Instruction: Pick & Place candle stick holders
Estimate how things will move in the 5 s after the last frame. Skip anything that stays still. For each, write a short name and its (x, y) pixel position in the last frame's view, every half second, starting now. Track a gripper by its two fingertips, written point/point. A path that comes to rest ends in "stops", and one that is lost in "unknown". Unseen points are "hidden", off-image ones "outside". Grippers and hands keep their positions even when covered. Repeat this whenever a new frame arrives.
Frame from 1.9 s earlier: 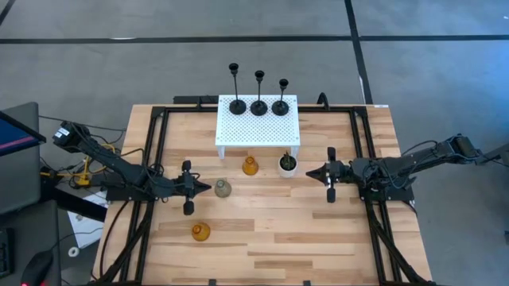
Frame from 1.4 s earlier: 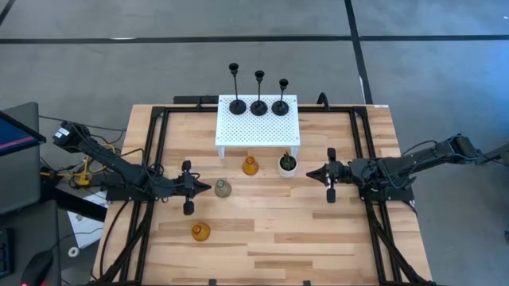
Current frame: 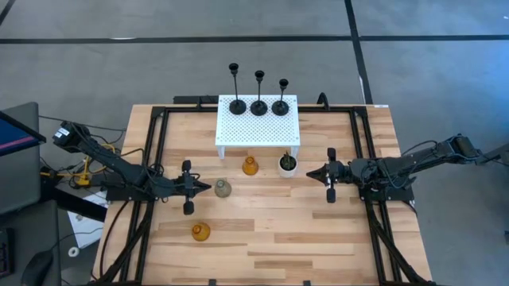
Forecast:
robot's left gripper: (211, 187)/(211, 187) (211, 187)/(211, 187) (211, 187)/(211, 187) (211, 187)/(211, 187) (207, 190)/(207, 190) (208, 181)/(209, 187) (212, 180)/(214, 194) (219, 178)/(222, 193) (227, 179)/(230, 194) stops

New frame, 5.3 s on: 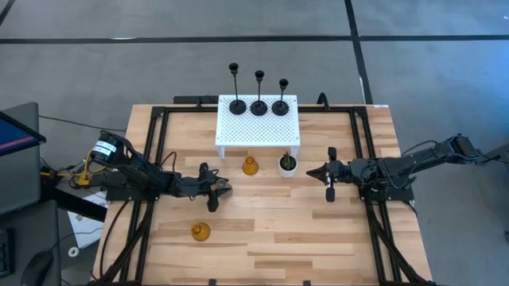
grey-green glass candle holder: (224, 188) (225, 188) (227, 188) (242, 165) (251, 133) (258, 126) stops
robot's left gripper: (228, 182)/(230, 190) (227, 182)/(228, 188) (233, 182)/(235, 188) (248, 158)/(250, 165) (254, 124)/(258, 130) (262, 117)/(266, 122) (261, 116)/(265, 121) (263, 118)/(267, 123) (263, 117)/(268, 123) (261, 112)/(269, 123) (252, 124)/(258, 137)

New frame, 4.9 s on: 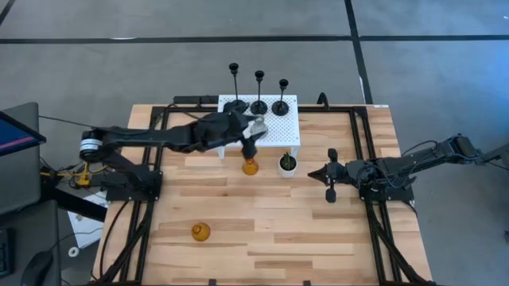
robot's left gripper: (258, 117)/(265, 131) (242, 157)/(242, 159) (224, 174)/(224, 174) (219, 176)/(219, 177) (218, 177)/(218, 178) (215, 187)/(215, 187) stops
robot's right gripper: (307, 175)/(307, 175) (307, 175)/(307, 175) (304, 173)/(304, 173) (286, 192)/(286, 192) (255, 200)/(255, 200) (249, 185)/(249, 185) (242, 185)/(245, 182) (238, 180)/(250, 169) (239, 171)/(252, 161) (236, 182)/(247, 171) (242, 181)/(253, 171)

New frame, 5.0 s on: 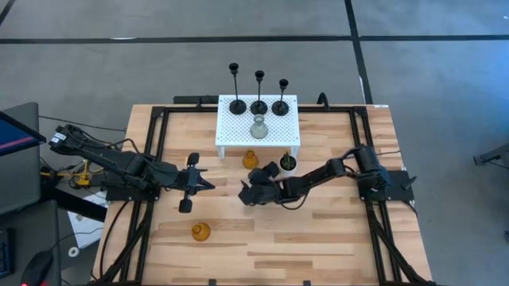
amber glass candle holder: (251, 160) (251, 160) (252, 157) (249, 175) (255, 177) (274, 154) (283, 137) (287, 130) (286, 123) (282, 125) (282, 126)
robot's right gripper: (242, 180)/(252, 170) (241, 162)/(255, 152) (243, 157)/(253, 151) (243, 172)/(247, 169) (249, 184)/(252, 180) (275, 151)/(279, 147) (280, 133)/(284, 129) (287, 126)/(291, 122) (284, 121)/(288, 118) (279, 121)/(283, 118) (279, 123)/(283, 120)

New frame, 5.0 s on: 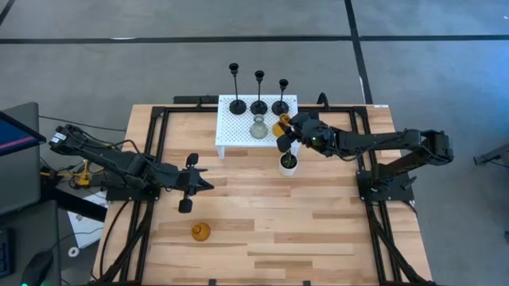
robot's left gripper: (213, 187)/(213, 188) (213, 187)/(213, 188) (213, 187)/(213, 188) (213, 187)/(213, 188) (213, 187)/(213, 188) (213, 187)/(213, 187) (202, 204)/(202, 204) (183, 220)/(183, 220) (186, 221)/(186, 221) (187, 220)/(187, 220) (193, 221)/(188, 229)
robot's right gripper: (279, 123)/(283, 120) (273, 125)/(283, 116) (269, 117)/(279, 105) (278, 135)/(279, 134) (275, 135)/(275, 135) (274, 138)/(274, 138) (282, 163)/(282, 163) (275, 179)/(275, 179) (270, 179)/(270, 179) stops

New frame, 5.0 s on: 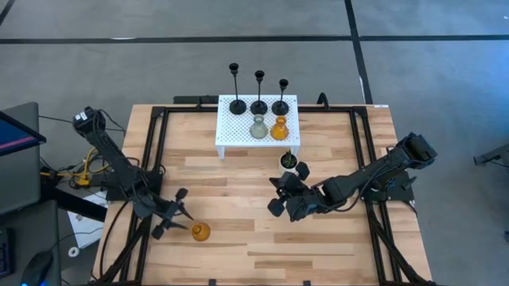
amber glass candle holder: (200, 232) (200, 232) (200, 232) (201, 232) (201, 231) (204, 232) (214, 218) (221, 187) (228, 156) (235, 125) (237, 124)
robot's left gripper: (193, 221)/(188, 229) (200, 222)/(191, 238) (207, 221)/(198, 239) (206, 225)/(198, 240) (204, 228)/(200, 237) (208, 227)/(205, 235) (218, 213)/(216, 220) (229, 170)/(230, 178) (236, 127)/(240, 133) (236, 117)/(240, 121) (238, 117)/(242, 121)
robot's right gripper: (270, 179)/(270, 179) (270, 179)/(270, 179) (270, 179)/(270, 179) (270, 179)/(270, 179) (270, 179)/(270, 179) (273, 181)/(273, 181) (286, 183)/(286, 183) (296, 184)/(296, 184) (297, 189)/(297, 189) stops

